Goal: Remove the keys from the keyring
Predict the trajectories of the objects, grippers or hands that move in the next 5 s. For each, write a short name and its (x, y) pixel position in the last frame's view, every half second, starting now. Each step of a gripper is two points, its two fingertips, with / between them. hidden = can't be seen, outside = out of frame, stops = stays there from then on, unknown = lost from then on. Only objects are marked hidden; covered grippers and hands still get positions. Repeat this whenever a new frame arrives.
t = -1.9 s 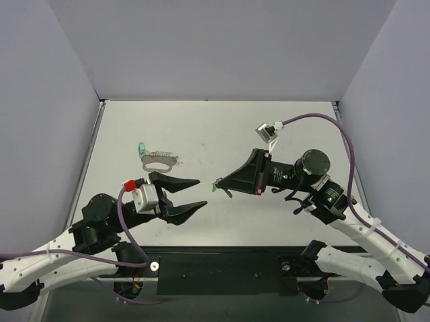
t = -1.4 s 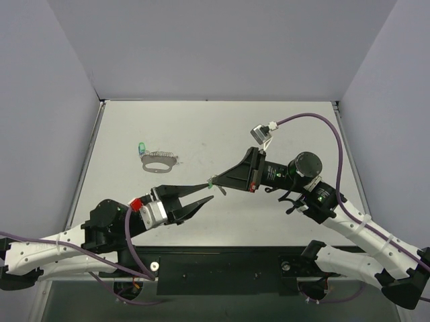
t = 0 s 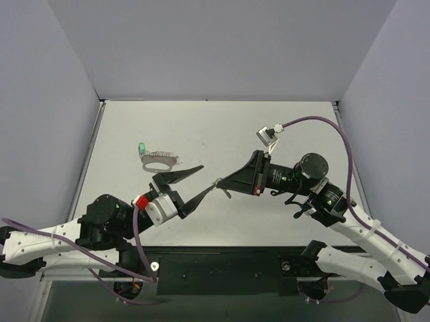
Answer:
green key tag: (214, 186) (224, 178) (224, 178) (223, 177) (221, 178) (219, 179) (222, 181) (225, 182) (230, 195) (236, 208) (232, 214)
silver key: (225, 191) (234, 182) (234, 183) (232, 183) (231, 186) (230, 189) (232, 194) (234, 199) (239, 208) (244, 217) (240, 221)
small metal keyring: (218, 181) (228, 172) (228, 173) (226, 174) (225, 176) (224, 180) (225, 184) (227, 188) (230, 199) (234, 209) (230, 214)
robot's left gripper: (204, 166)/(215, 184) (210, 162)/(218, 182) (213, 166)/(219, 181) (219, 166)/(223, 175) (221, 170)/(222, 173) (220, 175)/(220, 175) (221, 180)/(221, 180) (222, 183)/(222, 183) (217, 179)/(222, 190) (216, 169)/(223, 182) (212, 181)/(218, 193)
robot's right gripper: (218, 182)/(218, 182) (230, 173)/(230, 173) (227, 172)/(227, 172) (226, 176)/(226, 176) (225, 178)/(225, 178) (224, 181)/(224, 181) (226, 187)/(226, 187) (227, 193)/(228, 192) (228, 194)/(229, 194) (234, 209)/(234, 208) (236, 220)/(236, 219)

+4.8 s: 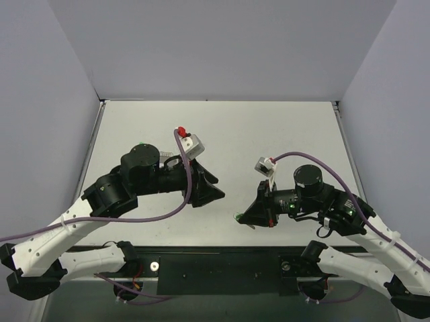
green key tag: (239, 217) (220, 210) (209, 209) (205, 207) (204, 205) (203, 203) (201, 198) (195, 189) (191, 183) (193, 189) (196, 198)
silver key: (247, 223) (227, 216) (216, 214) (212, 212) (210, 210) (210, 208) (208, 204) (202, 196) (198, 191) (200, 195) (205, 202)
small metal keyring: (236, 216) (218, 209) (207, 211) (203, 209) (202, 205) (202, 205) (200, 200) (194, 191) (189, 185) (192, 189) (197, 195)
robot's left gripper: (217, 181)/(224, 194) (203, 181)/(209, 186) (201, 191)/(205, 195) (199, 191)/(203, 195) (199, 195)/(201, 198) (200, 198)/(200, 198) (198, 194)/(198, 194) (189, 182)/(189, 182) (184, 181)/(186, 179) (177, 176)/(181, 176) (183, 181)/(189, 183)
robot's right gripper: (239, 220)/(240, 219) (220, 213)/(220, 213) (209, 211)/(209, 211) (205, 208)/(205, 208) (204, 207)/(204, 207) (203, 205)/(203, 205) (201, 200)/(201, 200) (193, 188)/(193, 188) (191, 186)/(191, 186) (192, 189)/(192, 189) (198, 199)/(199, 199)

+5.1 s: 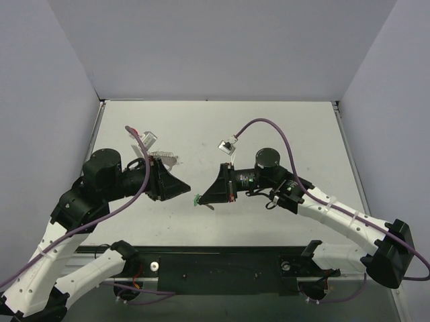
robot's left gripper: (185, 185)/(190, 187) (188, 194)/(192, 196) (192, 193)/(195, 195) (192, 192)/(194, 193) (191, 191)/(194, 193) (191, 189)/(194, 190) (193, 188)/(196, 189) (192, 190)/(195, 192) (192, 193)/(194, 194) (192, 194)/(194, 196) (188, 194)/(190, 204)

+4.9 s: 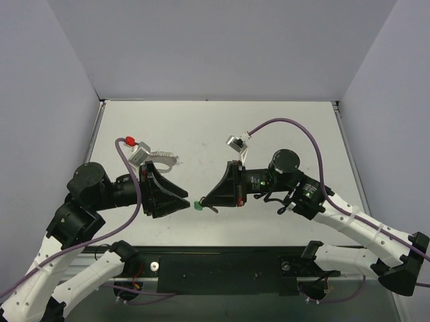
green key tag: (198, 205) (197, 204) (190, 205) (191, 205) (193, 209) (192, 208) (193, 208) (192, 211) (192, 212) (192, 215) (194, 220)
small metal keyring: (202, 199) (198, 199) (195, 199) (194, 201) (195, 202) (196, 203) (196, 203) (197, 205) (198, 205) (200, 207) (201, 210)
robot's left gripper: (187, 194)/(190, 202) (191, 188)/(191, 209) (193, 188)/(191, 214) (197, 191)/(194, 213) (195, 194)/(192, 212) (197, 193)/(194, 212) (196, 202)/(195, 207) (194, 206)/(194, 206) (194, 205)/(194, 205) (195, 207)/(195, 207) (197, 211)/(197, 211)

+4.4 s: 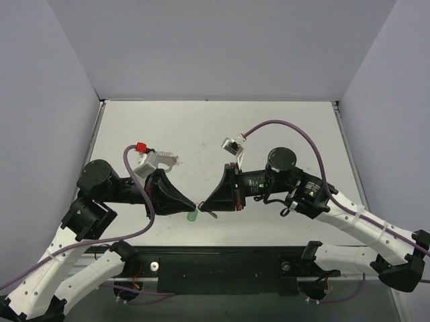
green key tag: (192, 215) (193, 220) (195, 226) (203, 233) (205, 215) (195, 212) (197, 200) (192, 200) (192, 201) (197, 192) (201, 204)
silver key: (209, 211) (211, 214) (214, 218) (215, 222) (218, 219) (207, 206) (204, 200) (203, 199) (202, 198) (206, 197) (212, 202)
small metal keyring: (200, 206) (201, 210) (204, 216) (204, 220) (208, 214) (198, 201) (194, 195) (193, 192) (194, 191) (199, 189) (204, 194)
robot's left gripper: (195, 206)/(195, 206) (197, 211)/(197, 211) (201, 219)/(201, 219) (202, 213)/(203, 226) (196, 202)/(196, 221) (198, 190)/(199, 205) (189, 184)/(190, 196) (188, 185)/(188, 194) (190, 189)/(190, 189) (196, 187)/(196, 187) (202, 192)/(202, 192)
robot's right gripper: (201, 207)/(201, 206) (203, 210)/(203, 209) (205, 217)/(206, 216) (206, 221)/(207, 220) (210, 217)/(211, 216) (199, 203)/(200, 202) (197, 195)/(197, 194) (196, 193)/(196, 192) (195, 192)/(195, 192) (199, 191)/(199, 191) (204, 197)/(205, 197)

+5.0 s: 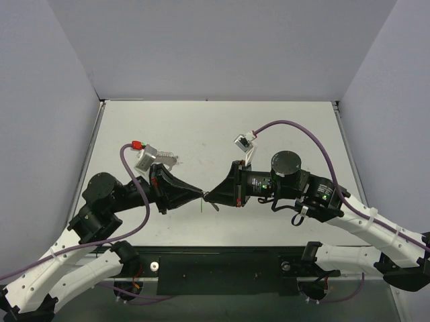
green key tag: (202, 205) (203, 200) (202, 197) (201, 195) (189, 196) (177, 202) stops
silver key: (212, 203) (213, 201) (212, 198) (210, 196) (199, 202) (188, 206) (187, 204) (185, 203) (184, 204) (184, 204) (186, 207)
small metal keyring: (204, 195) (205, 192) (205, 189) (203, 186) (191, 191) (179, 196) (176, 195) (173, 194) (174, 195) (175, 195) (177, 198)
robot's left gripper: (203, 192)/(203, 192) (201, 189)/(206, 204) (180, 176)/(187, 189) (172, 176)/(176, 186) (169, 180)/(171, 191) (170, 180)/(172, 190) (169, 188)/(170, 196) (166, 190)/(166, 198) (170, 190)/(170, 195) (171, 194)/(171, 194) (173, 196)/(173, 196)
robot's right gripper: (205, 198)/(206, 197) (207, 197)/(208, 196) (211, 186)/(213, 186) (208, 187)/(209, 187) (189, 200)/(189, 200) (181, 200)/(180, 200) (178, 198)/(178, 198) (176, 198)/(176, 198) (175, 199)/(175, 199) (175, 199)/(175, 199) (177, 202)/(177, 202)

